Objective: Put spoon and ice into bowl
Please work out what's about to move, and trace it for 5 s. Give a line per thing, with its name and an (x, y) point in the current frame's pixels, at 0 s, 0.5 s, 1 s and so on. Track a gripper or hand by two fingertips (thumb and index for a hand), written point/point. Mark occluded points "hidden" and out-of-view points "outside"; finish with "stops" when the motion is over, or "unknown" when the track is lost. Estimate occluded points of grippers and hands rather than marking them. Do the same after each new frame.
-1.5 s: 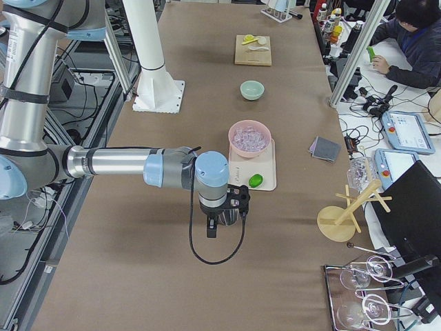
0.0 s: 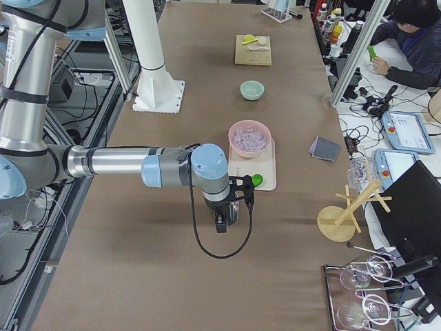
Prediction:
white spoon: (258, 48) (258, 48) (258, 48) (258, 48) (258, 48) (258, 48) (258, 52) (257, 57) (257, 62) (255, 72) (255, 80)
robot's left gripper: outside outside/(256, 2) (261, 15)/(259, 20) (266, 34)/(265, 40) (265, 44)/(265, 49) (263, 46)/(263, 50) (263, 48)/(263, 50) (264, 48)/(264, 49) (263, 60)/(264, 61) (257, 75)/(258, 76) (260, 79)/(261, 80)
robot's right gripper: (222, 202)/(223, 227) (229, 187)/(229, 212) (230, 181)/(231, 204) (233, 177)/(234, 199) (232, 177)/(233, 199) (232, 178)/(233, 200) (232, 178)/(233, 200) (232, 178)/(233, 200) (236, 174)/(236, 196) (246, 155)/(246, 176) (249, 145)/(248, 165)

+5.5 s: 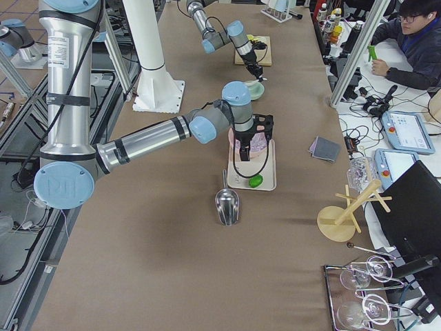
hand on the left: (374, 59)/(372, 61) (375, 58)/(372, 61) (375, 58)/(372, 60) (375, 57)/(373, 60) (388, 48)/(384, 49) (404, 34)/(400, 33) (421, 21)/(415, 17) (421, 21)/(416, 17) (406, 27)/(400, 26) (388, 35)/(384, 36) (373, 41)/(369, 45)
robot's left gripper: (259, 80)/(260, 81) (248, 66)/(250, 71) (251, 43)/(248, 51) (258, 24)/(252, 32) (256, 22)/(251, 29) (256, 22)/(250, 30) (257, 22)/(251, 29) stops
robot's right gripper: (248, 140)/(246, 158) (245, 134)/(243, 151) (247, 121)/(244, 135) (244, 122)/(239, 134) (243, 126)/(237, 137) (246, 126)/(238, 134) (248, 127)/(237, 136) (248, 128)/(236, 135) (243, 128)/(232, 135) (240, 131)/(232, 136) (238, 132)/(234, 135)

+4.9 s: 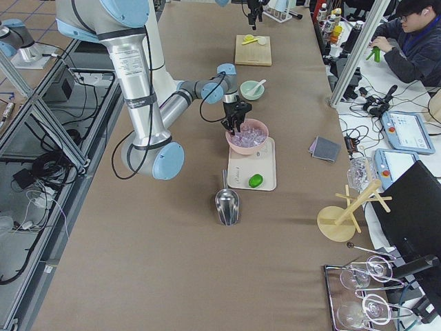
clear ice cube: (236, 133) (239, 128) (239, 112) (239, 94) (245, 84) (248, 88) (249, 92) hidden hidden hidden hidden
robot's left gripper: (260, 22)/(254, 29) (260, 23)/(254, 30) (259, 24)/(254, 32) (257, 24)/(252, 32) (252, 22)/(248, 29) (251, 21)/(247, 28) (251, 21)/(247, 28) (248, 21)/(245, 28) (244, 5)/(241, 11) outside outside
robot's right gripper: (238, 132)/(234, 135) (241, 127)/(236, 130) (245, 114)/(241, 117) (241, 94)/(238, 97) (246, 82)/(244, 85) (256, 83)/(253, 85) (260, 78)/(254, 83) (262, 74)/(254, 83) (263, 85)/(259, 98) (260, 118)/(261, 132) (241, 159)/(245, 177)

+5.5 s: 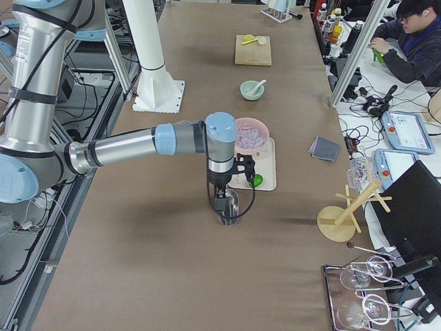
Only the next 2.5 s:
robot's right gripper: (210, 195)/(211, 217) (195, 209)/(193, 232) stops

